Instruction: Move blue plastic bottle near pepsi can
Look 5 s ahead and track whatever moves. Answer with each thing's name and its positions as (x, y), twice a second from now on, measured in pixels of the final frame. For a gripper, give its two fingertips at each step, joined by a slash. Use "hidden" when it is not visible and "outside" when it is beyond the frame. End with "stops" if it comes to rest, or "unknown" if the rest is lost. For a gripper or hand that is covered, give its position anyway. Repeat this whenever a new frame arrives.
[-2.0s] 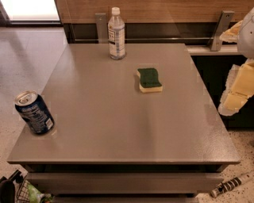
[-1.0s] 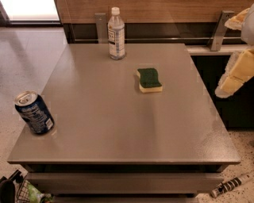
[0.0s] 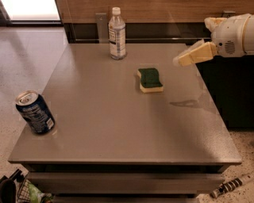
robot gripper with yellow fingers: (175, 62)/(206, 20) (165, 41)/(201, 5) (161, 34)/(198, 0) (145, 37)/(180, 8) (124, 43)/(155, 19) (115, 42)/(145, 21) (108, 42)/(136, 22) (103, 40)/(128, 22) (103, 37)/(118, 24) (104, 34)/(112, 26) (104, 34)/(111, 26)

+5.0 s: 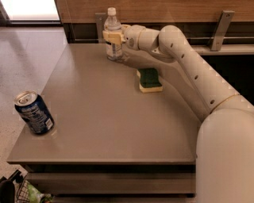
clear plastic bottle with white cap: (113, 36) (113, 32) (117, 26) (123, 19) (129, 15) (123, 27) (116, 44) (102, 69) (91, 86) (83, 96) (77, 101)
robot gripper with yellow fingers: (104, 34)/(111, 26) (104, 31)/(111, 22) (107, 24)/(115, 15) (112, 17)/(120, 7) (117, 12)/(126, 1) (110, 25)/(120, 13) (102, 46)/(111, 31) (86, 73)/(95, 56) (74, 92)/(83, 72) (67, 102)/(75, 81) (62, 108)/(68, 86)

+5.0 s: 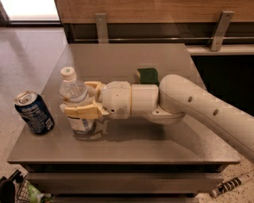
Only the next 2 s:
robot gripper with yellow fingers: (62, 108)/(68, 86) (59, 108)/(65, 87) (59, 108)/(65, 87) (59, 115)/(68, 85) (61, 132)/(76, 78)

